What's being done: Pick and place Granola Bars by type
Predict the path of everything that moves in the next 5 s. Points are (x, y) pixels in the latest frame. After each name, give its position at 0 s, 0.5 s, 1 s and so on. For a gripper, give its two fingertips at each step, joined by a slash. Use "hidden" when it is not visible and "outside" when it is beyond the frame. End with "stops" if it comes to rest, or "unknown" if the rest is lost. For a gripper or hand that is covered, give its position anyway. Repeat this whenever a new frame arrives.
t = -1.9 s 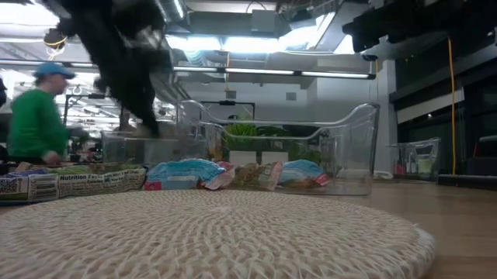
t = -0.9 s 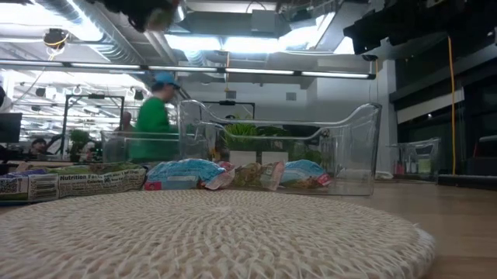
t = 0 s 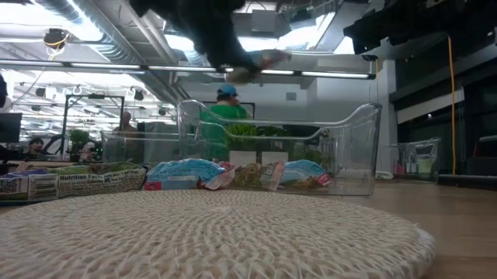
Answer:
granola bar with pink wrapper ends: (259, 67) (257, 126) (261, 152) (266, 174) stops
robot's left gripper: (255, 69)/(255, 69) (253, 125)/(253, 125) (245, 136)/(245, 137) (241, 119)/(238, 121) (202, 72)/(200, 72) (133, 105)/(130, 107) (101, 152)/(96, 154) (100, 166)/(93, 169) (105, 171)/(102, 174) (105, 172)/(105, 172) (139, 109)/(139, 109)

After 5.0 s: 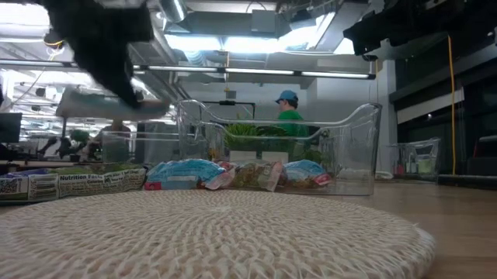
blue and white granola bar: (113, 105) (132, 24) (142, 39) (149, 58) (142, 86) (149, 81) (157, 75) (190, 53) (223, 30) (242, 16) (242, 16)
robot's left gripper: (139, 109)/(139, 109) outside (162, 32)/(162, 31) (170, 56)/(170, 56) (159, 82)/(159, 82) (158, 88)/(158, 88) (173, 70)/(173, 70) (232, 10)/(232, 10) (256, 4)/(256, 4) (257, 1)/(257, 1) outside
robot's right gripper: (352, 35)/(342, 40) (352, 35)/(342, 40) (352, 35)/(342, 40) (352, 35)/(342, 40) (352, 36)/(342, 41) (352, 37)/(342, 42) (352, 37)/(342, 42) (350, 31)/(340, 36) (322, 28)/(315, 32) (294, 12)/(280, 24) (272, 4)/(262, 16)

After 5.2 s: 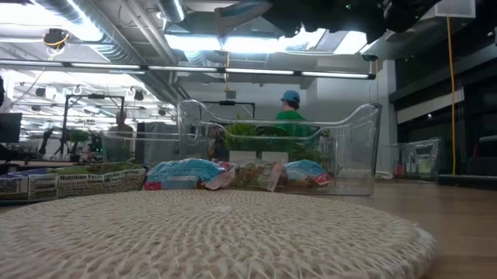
blue and white granola bar: (242, 16) (242, 22) (244, 29) (299, 57) (341, 82) (365, 117) (377, 148) (376, 151) (367, 164) (359, 174) (359, 174)
robot's left gripper: outside (258, 5)/(258, 5) (245, 16)/(245, 16) (223, 21)/(223, 20) (225, 21)/(224, 19) (225, 21)/(224, 18) (225, 21)/(223, 18) (225, 21)/(223, 18) (225, 21)/(223, 18) (219, 26)/(218, 24) (213, 32)/(210, 30)
robot's right gripper: (265, 3)/(255, 14) (261, 9)/(258, 12) (261, 15)/(259, 16) (300, 54)/(300, 54) (344, 75)/(344, 75) (366, 107)/(367, 107) (367, 133)/(368, 132) (368, 133)/(369, 133) (363, 134)/(368, 131) (348, 123)/(353, 121) (401, 88)/(390, 94)

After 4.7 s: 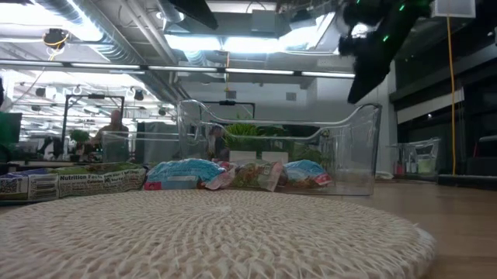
robot's right gripper: (348, 106)/(350, 107) (462, 69)/(435, 80) outside outside outside outside outside outside outside outside (390, 29)/(390, 29)

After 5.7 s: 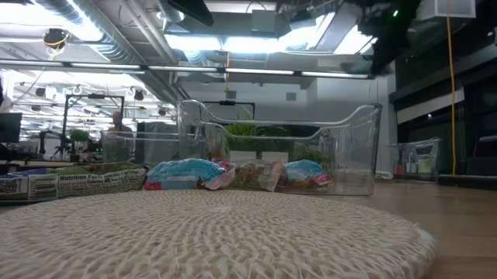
blue and white granola bar: (366, 67) (370, 99) (375, 131) (376, 135) (384, 164) (386, 172) stops
robot's left gripper: (211, 26)/(209, 23) (211, 26)/(209, 23) (214, 35)/(212, 33) (216, 41)/(212, 39) (216, 41)/(212, 39) (177, 48)/(172, 45) (120, 48)/(111, 39) (98, 62)/(85, 45) (82, 113)/(66, 96) (59, 172)/(25, 169) (63, 201)/(24, 211)
robot's right gripper: (373, 77)/(375, 77) (384, 132)/(385, 132) (380, 138)/(382, 138) (381, 141)/(383, 141) (377, 140)/(383, 140) (355, 124)/(357, 126) (329, 43)/(325, 47) (343, 36)/(333, 40) (349, 41)/(338, 43) stops

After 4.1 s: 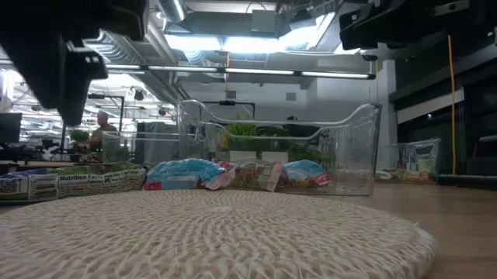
green granola bar with nutrition label: (70, 183) (71, 183) (73, 183) (66, 175) (80, 122) (122, 80) (152, 72) (163, 74) (169, 77) (173, 101) (176, 133)
robot's left gripper: (77, 127)/(57, 112) (61, 183)/(22, 184) (62, 202)/(27, 210) (46, 205)/(38, 207) (62, 132)/(59, 132) (120, 85)/(119, 85) (156, 86)/(157, 86) (162, 62)/(162, 62) (171, 69)/(172, 69) (171, 105)/(171, 105) (173, 137)/(174, 137)
robot's right gripper: (349, 42)/(338, 44) (350, 45)/(339, 46) (350, 44)/(339, 46) (350, 44)/(339, 46) (350, 45)/(339, 47) (350, 43)/(338, 45) (350, 44)/(339, 46) (350, 45)/(339, 47) (352, 47)/(340, 50) (353, 50)/(341, 52) (356, 56)/(344, 59)

